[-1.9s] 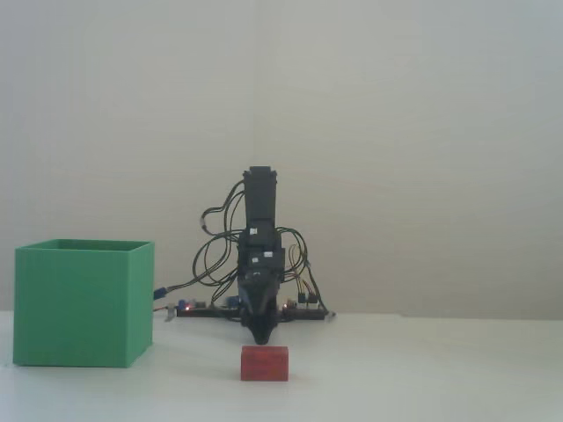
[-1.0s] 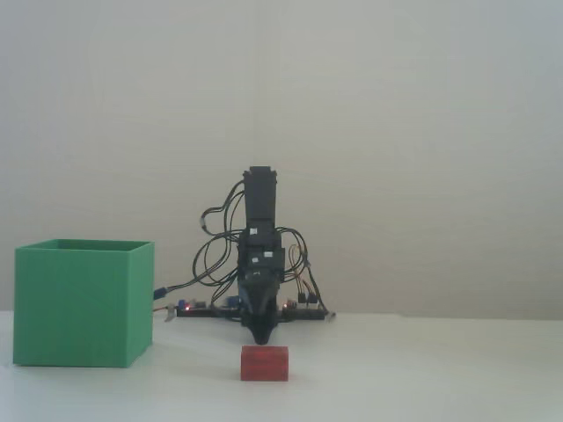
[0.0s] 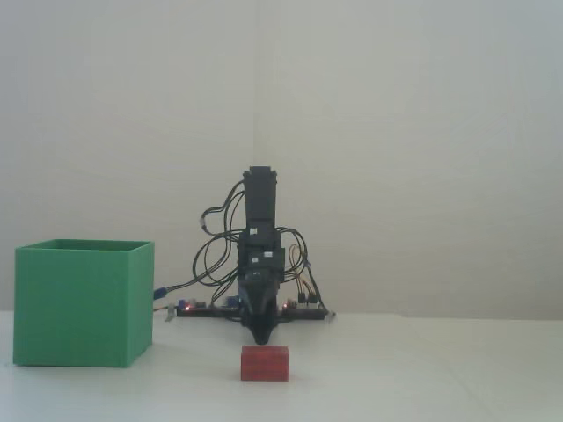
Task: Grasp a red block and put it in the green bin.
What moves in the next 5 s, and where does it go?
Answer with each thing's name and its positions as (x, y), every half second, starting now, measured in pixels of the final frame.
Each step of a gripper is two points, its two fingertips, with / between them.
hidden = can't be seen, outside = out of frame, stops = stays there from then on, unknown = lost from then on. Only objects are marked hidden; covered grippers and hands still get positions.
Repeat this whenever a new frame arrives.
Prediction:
black robot gripper: (259, 313)/(261, 342) (259, 318)/(261, 328) (269, 298)/(270, 301) (265, 286)/(265, 289) (245, 290)/(247, 292) (238, 298)/(240, 299) (247, 312)/(249, 311) (257, 326)/(259, 324) (253, 324)/(256, 317) (267, 343)/(268, 337) (268, 357)/(268, 350)

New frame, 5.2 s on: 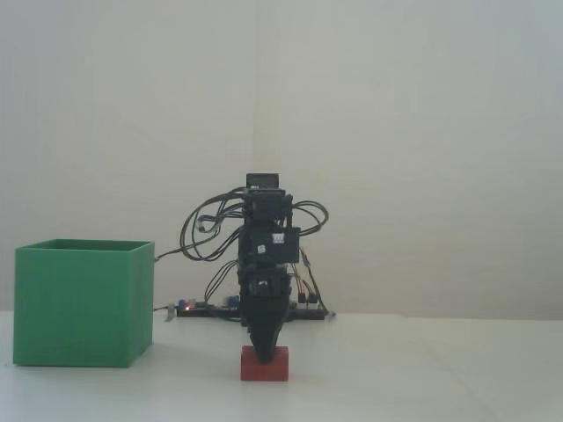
red block: (265, 363) (264, 362) (234, 241) (178, 188) (114, 202) (83, 213) hidden hidden hidden hidden hidden
black robot gripper: (265, 361)/(266, 354) (261, 376)/(262, 367) (229, 244)/(234, 247) (168, 185)/(185, 194) (100, 197)/(127, 208) (68, 208)/(96, 219) (60, 204)/(85, 222) (94, 178)/(111, 207) (168, 154)/(178, 189) (235, 183)/(241, 214) (250, 266)/(253, 289)

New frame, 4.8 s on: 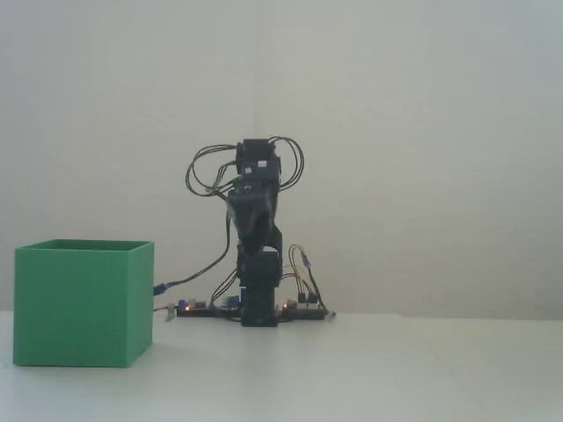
black robot gripper: (248, 232)/(252, 255) (252, 316)/(255, 339) (253, 313)/(255, 341) stops

